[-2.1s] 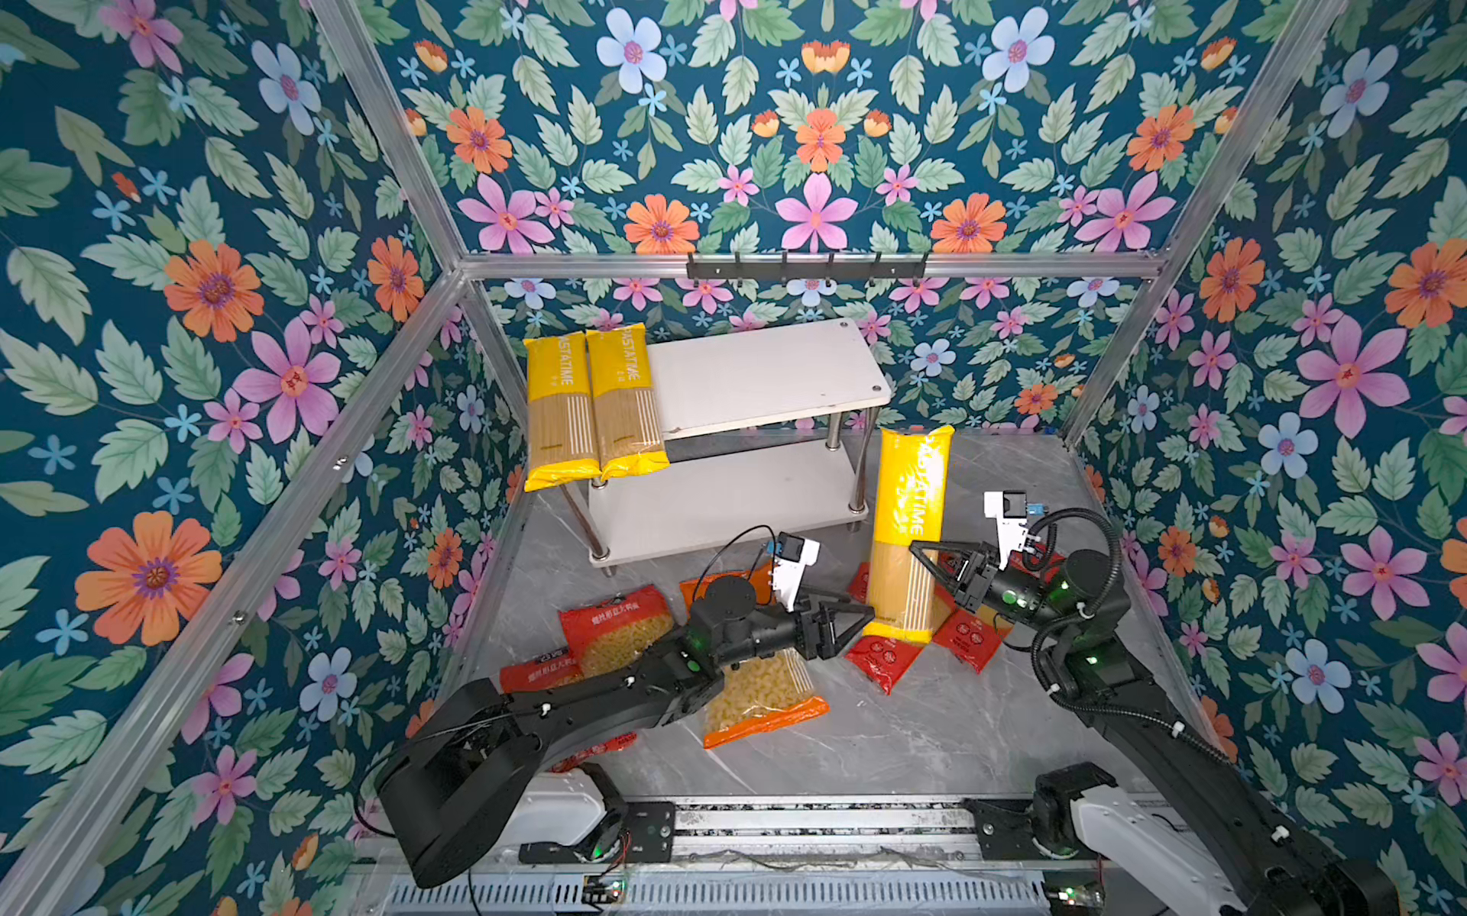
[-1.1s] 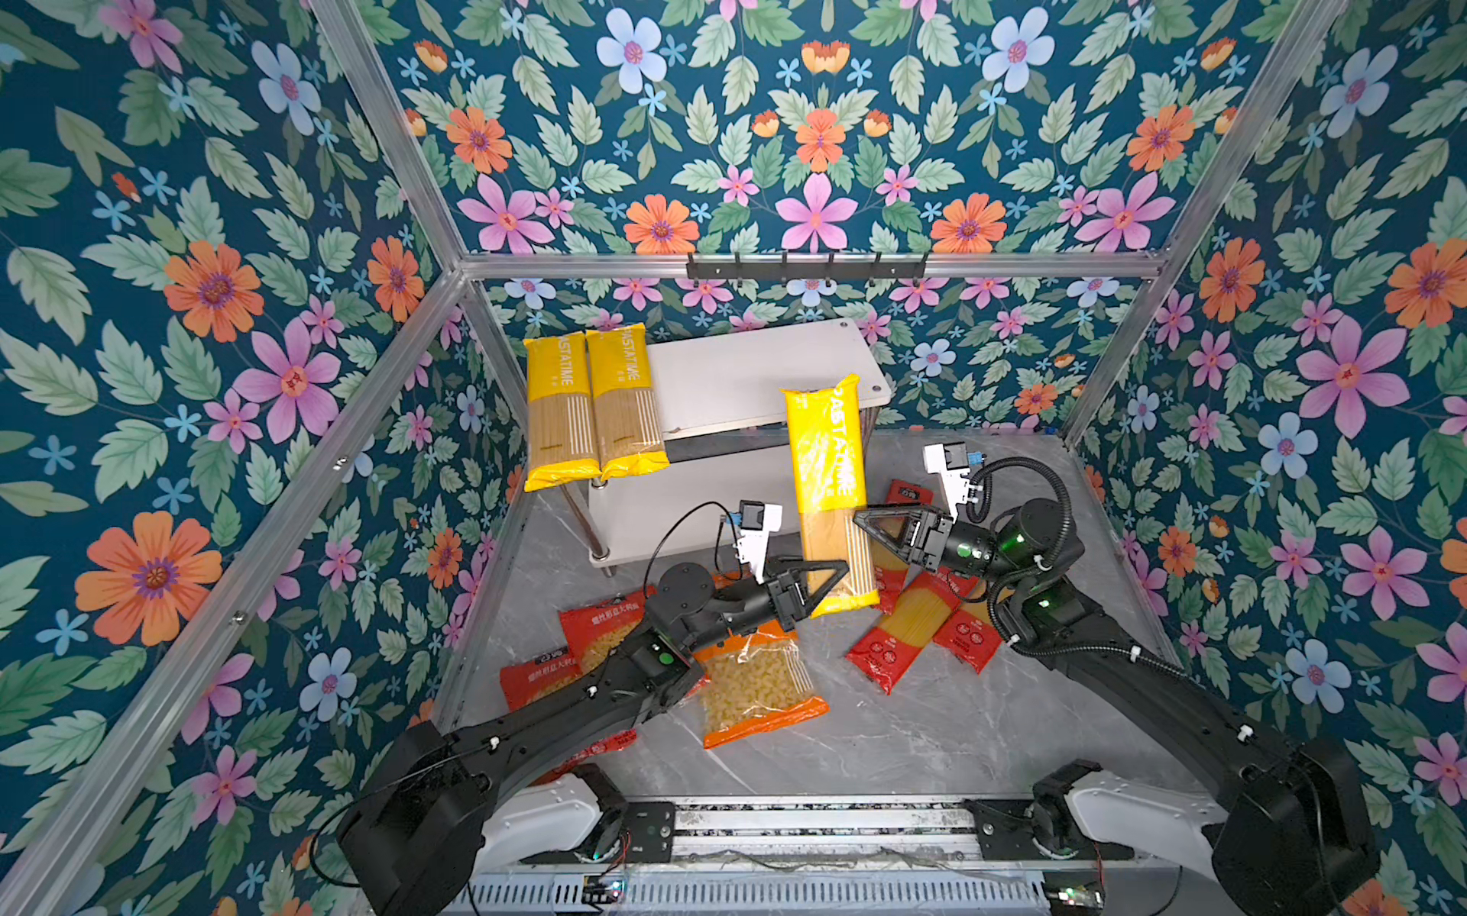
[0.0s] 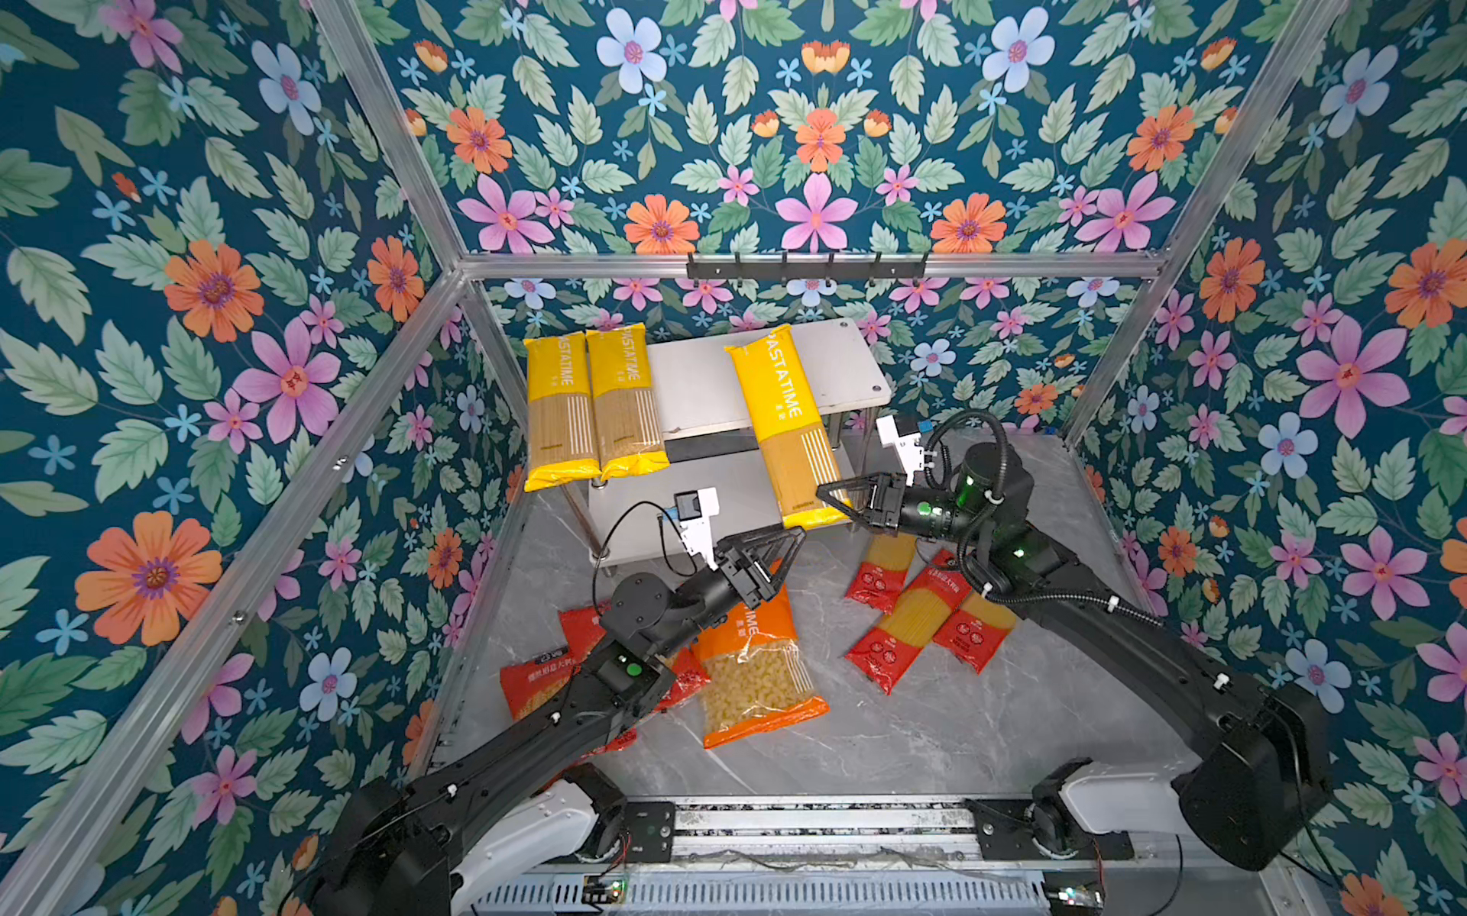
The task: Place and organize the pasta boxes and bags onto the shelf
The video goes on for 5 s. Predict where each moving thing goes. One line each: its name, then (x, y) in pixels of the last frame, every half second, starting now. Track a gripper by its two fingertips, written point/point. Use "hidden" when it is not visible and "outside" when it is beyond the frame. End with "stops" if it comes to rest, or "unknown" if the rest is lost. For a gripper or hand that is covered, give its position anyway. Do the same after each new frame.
yellow spaghetti bag: (789, 426) (724, 405) (712, 400) (696, 394) stops
red spaghetti bag: (892, 545) (892, 545) (892, 545) (892, 545) (892, 545) (892, 545) (892, 545) (893, 545) (893, 545) (900, 567) (904, 605)
robot's left gripper: (789, 526)/(804, 531) (791, 599)/(815, 605) (796, 607)/(822, 612) (807, 611)/(832, 616) (806, 610)/(832, 615) (808, 605)/(834, 611) (816, 607)/(845, 615) (843, 635)/(874, 644) (831, 634)/(863, 643) (832, 628)/(864, 637) (844, 629)/(876, 639)
robot's right gripper: (820, 489)/(821, 491) (754, 446)/(756, 449) (740, 447)/(749, 461) (718, 445)/(720, 448) (708, 443)/(710, 446) (710, 442)/(720, 455) (858, 545)/(872, 557) (887, 568)/(907, 586) (885, 563)/(902, 577) (897, 572)/(901, 575) (916, 625)/(937, 641)

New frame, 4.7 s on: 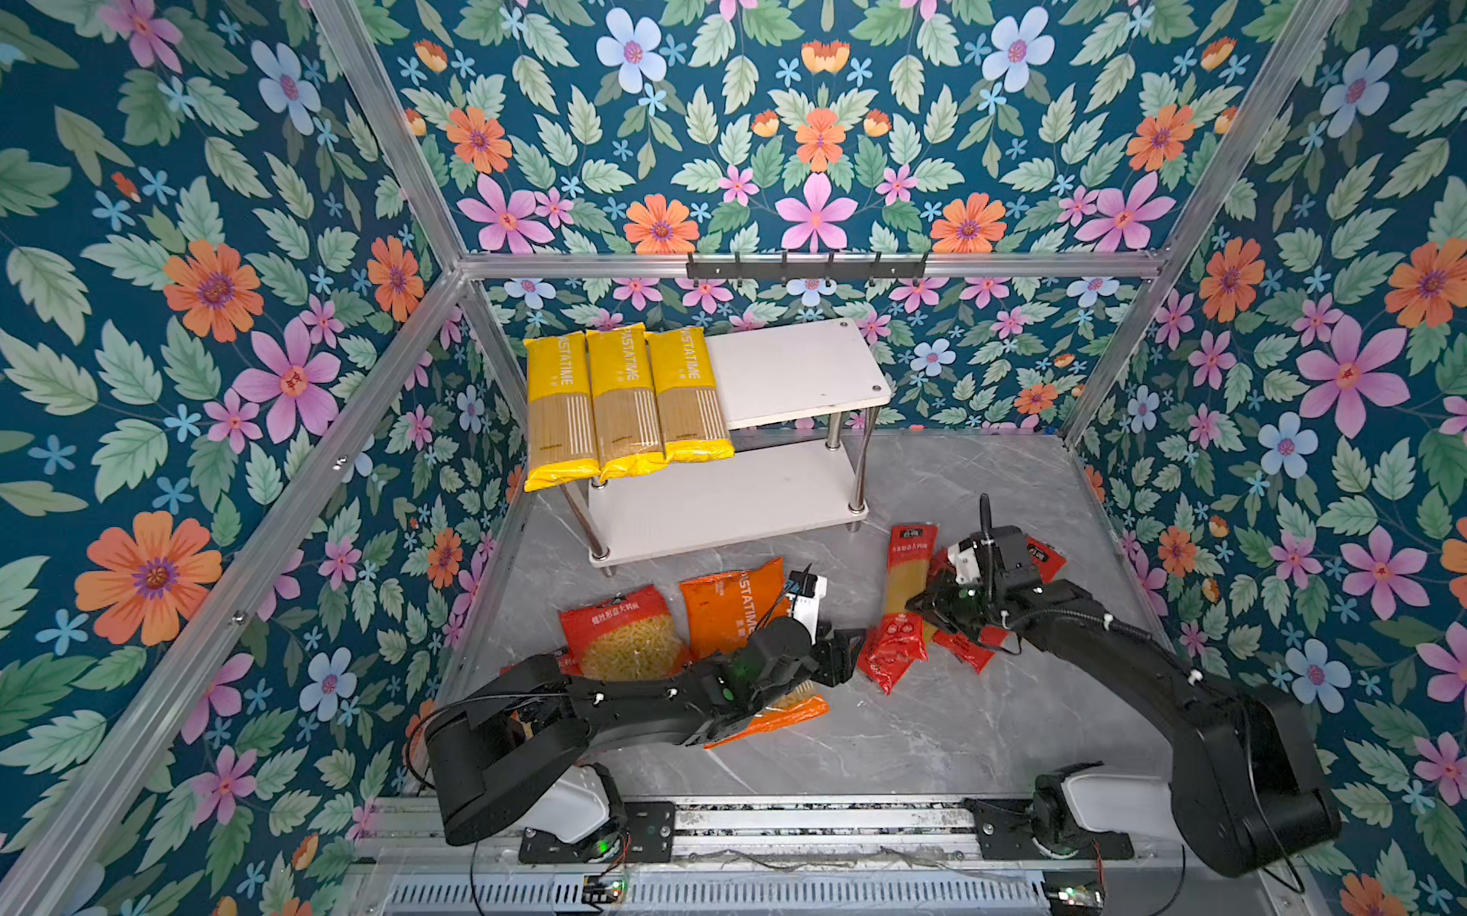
red spaghetti bag: (905, 589) (903, 616) (903, 616) (892, 607) (894, 609) (903, 609) (879, 578) (855, 547) (825, 550) (805, 531) (796, 512)
robot's left gripper: (832, 625)/(864, 634) (853, 634)/(884, 643) (874, 636)/(900, 643) (880, 640)/(892, 642) (883, 643)/(895, 645) (867, 625)/(884, 629) (838, 580)/(861, 587) (841, 549)/(862, 563) (831, 545)/(841, 553) (817, 528)/(824, 532) (813, 511)/(820, 514)
robot's right gripper: (907, 604)/(910, 607) (934, 605)/(955, 623) (912, 606)/(929, 624) (895, 607)/(906, 623) (889, 618)/(902, 633) (900, 620)/(905, 626) (906, 579)/(909, 581) (861, 579)/(862, 575) (837, 587)/(838, 582) stops

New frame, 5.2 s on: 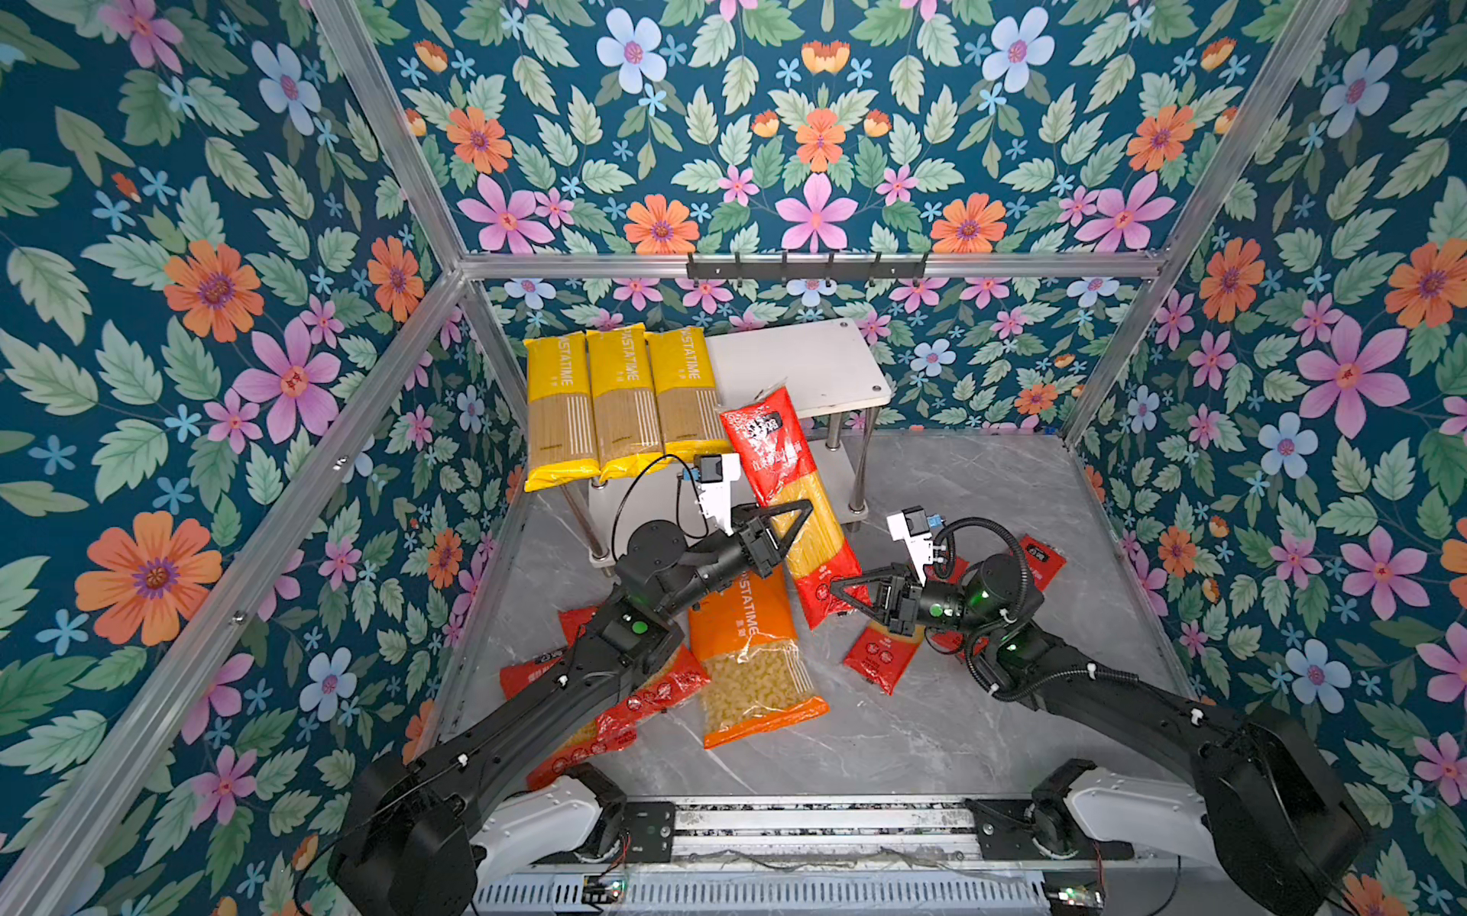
red spaghetti bag: (793, 504) (786, 437) (767, 393) (747, 380) stops
red spaghetti bag: (905, 616) (905, 616) (905, 616) (905, 616) (905, 616) (905, 616) (905, 614) (905, 607) (915, 594) (914, 569) (886, 556)
robot's left gripper: (806, 503)/(814, 506) (786, 518)/(805, 524) (779, 579)/(799, 582) (811, 598)/(834, 603) (812, 595)/(836, 601) (845, 611)/(875, 618) (852, 624)/(882, 629) (865, 634)/(887, 636) (862, 626)/(886, 629) (846, 605)/(875, 618) (875, 614)/(893, 628)
robot's right gripper: (832, 584)/(832, 583) (817, 507)/(818, 507) (798, 424)/(800, 426) (760, 419)/(761, 423) (778, 429)/(782, 447) (893, 569)/(910, 585) (911, 633)/(932, 652) (898, 624)/(904, 630) (907, 619)/(909, 621) (911, 590)/(913, 590) (889, 589)/(889, 587)

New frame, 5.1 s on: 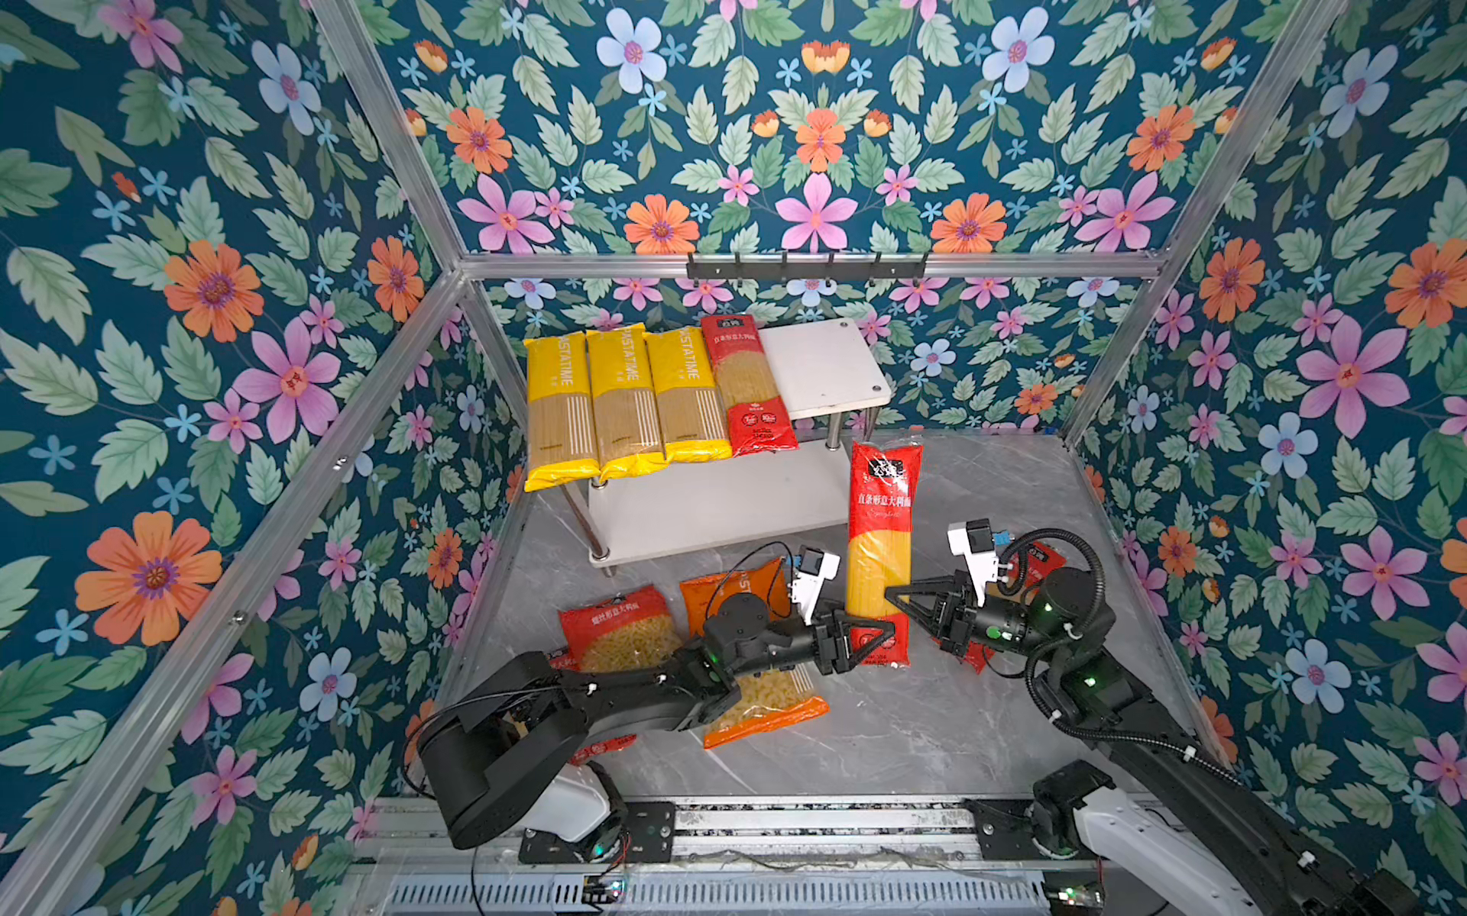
red spaghetti bag: (880, 554) (869, 547) (870, 544) (865, 524) (851, 477) (850, 469) (854, 458) (849, 436) (837, 396) (816, 383) (806, 382)
robot's left gripper: (878, 614)/(892, 627) (879, 613)/(884, 619) (876, 620)/(882, 626) (876, 569)/(883, 574) (876, 528)/(884, 531) (878, 521)/(887, 523) (877, 506)/(889, 505) (859, 491)/(878, 488) (847, 548)/(870, 553) (824, 573)/(852, 576) (825, 578)/(853, 581)
robot's right gripper: (886, 590)/(887, 588) (882, 579)/(886, 570) (872, 566)/(878, 556) (877, 571)/(886, 559) (879, 568)/(885, 562) (878, 555)/(879, 554) (881, 538)/(881, 538) (880, 509)/(881, 510) (862, 447)/(862, 448) (838, 430)/(838, 431) (829, 433)/(829, 440)

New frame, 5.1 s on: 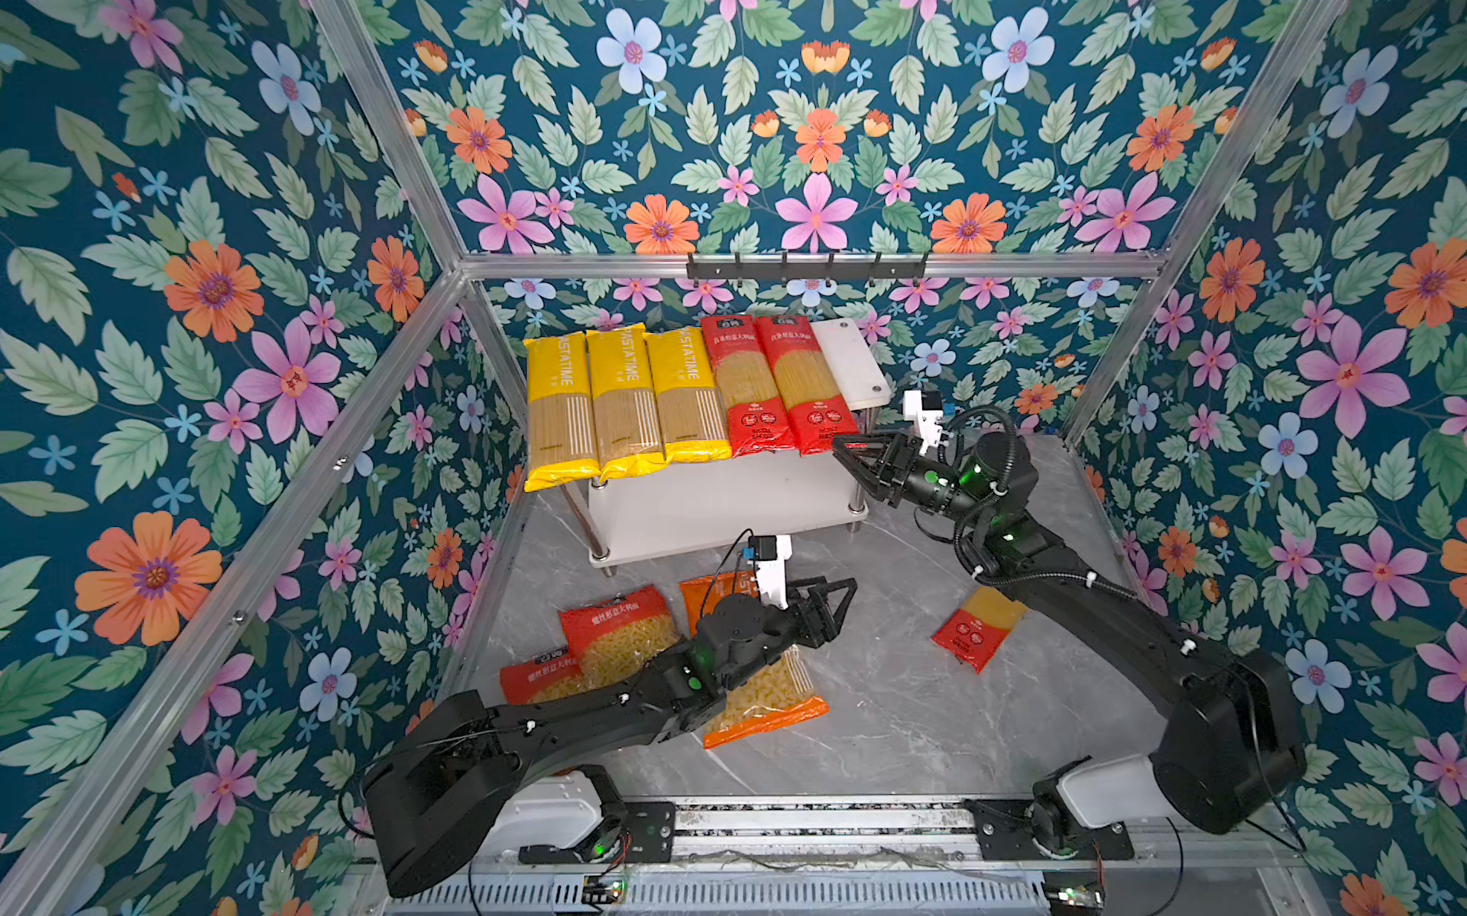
red spaghetti bag: (997, 602) (997, 602) (997, 602) (982, 608) (920, 629) (905, 634) (903, 629) (906, 609) (902, 578) (885, 564) (877, 541)
robot's left gripper: (826, 581)/(855, 584) (859, 599)/(890, 607) (865, 616)/(897, 624) (853, 614)/(886, 621) (839, 602)/(873, 608) (860, 629)/(890, 634) (869, 646)/(887, 648) (851, 617)/(877, 623) (865, 610)/(891, 628) (888, 616)/(900, 630) (892, 604)/(899, 610)
robot's right gripper: (837, 438)/(837, 448) (916, 563)/(927, 579) (986, 646)/(1006, 672) (954, 654)/(957, 656) (901, 694)/(914, 700) (915, 637)/(941, 659) (906, 628)/(911, 633) (917, 610)/(919, 611) (902, 585)/(903, 584) (892, 586)/(892, 584) (894, 577)/(900, 563)

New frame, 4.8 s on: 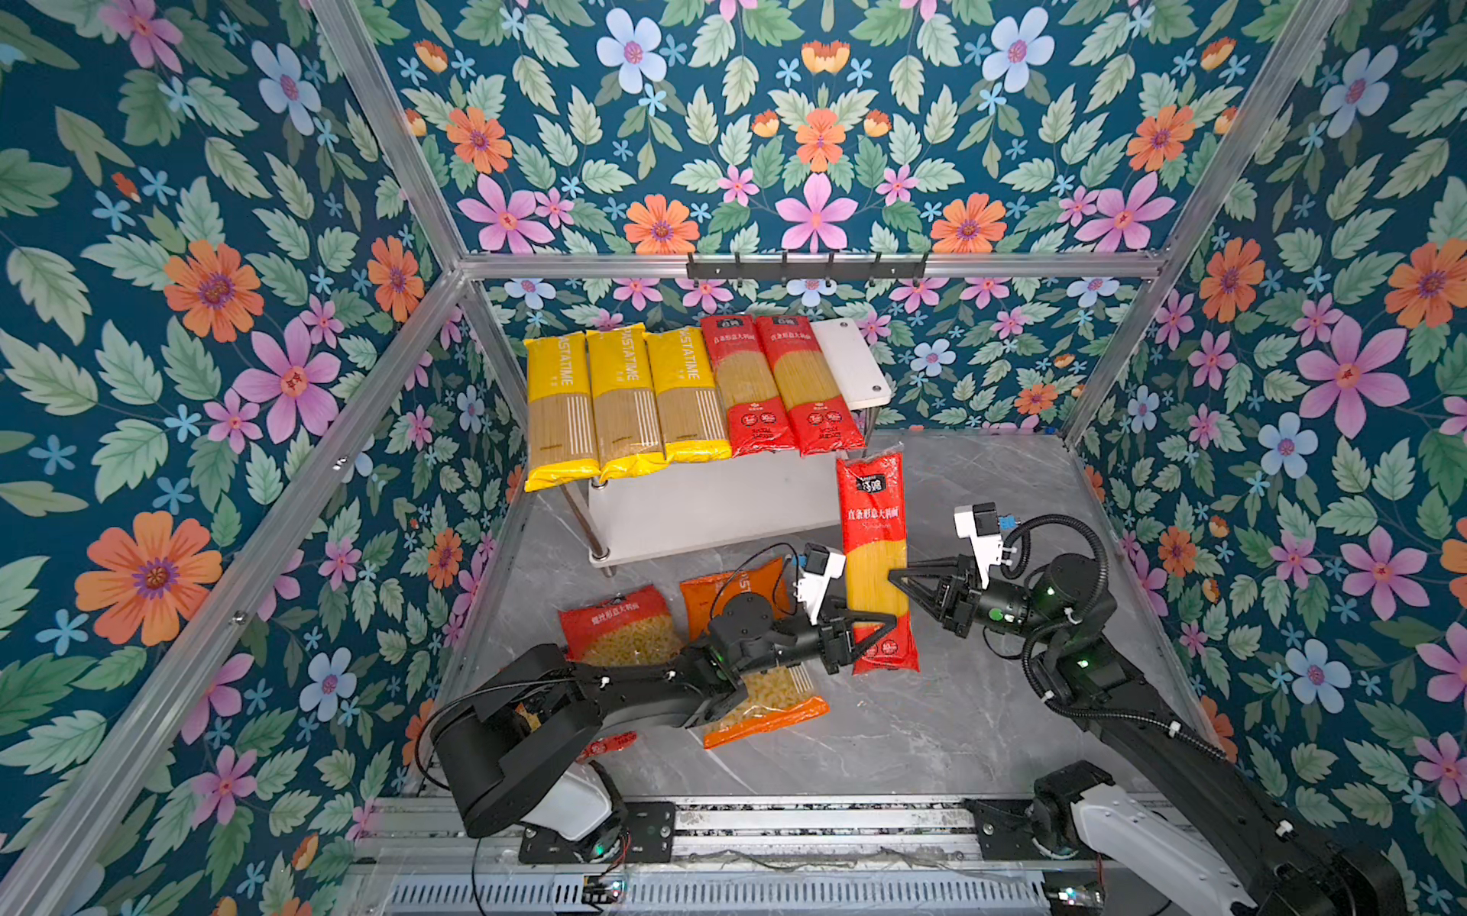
red spaghetti bag: (878, 561) (876, 511) (878, 487) (879, 463) (882, 418) (870, 380) (851, 369) stops
orange macaroni bag: (752, 653) (752, 653) (752, 653) (752, 653) (752, 653) (752, 653) (752, 653) (752, 653) (752, 653) (766, 653) (822, 647)
robot's left gripper: (890, 613)/(896, 621) (897, 563)/(904, 567) (903, 515)/(913, 516) (902, 507)/(912, 508) (881, 488)/(905, 491) (843, 584)/(871, 587) (815, 592)/(847, 595) (742, 607)/(779, 604) (686, 656)/(724, 643) (698, 652)/(734, 639) (701, 637)/(738, 626)
robot's right gripper: (888, 575)/(890, 570) (899, 591)/(909, 578) (904, 564)/(908, 558) (903, 540)/(903, 537) (910, 485)/(911, 486) (900, 417)/(900, 422) (872, 407)/(874, 413) (890, 463)/(897, 480) (803, 620)/(825, 628) (785, 659)/(788, 660) (892, 640)/(893, 641)

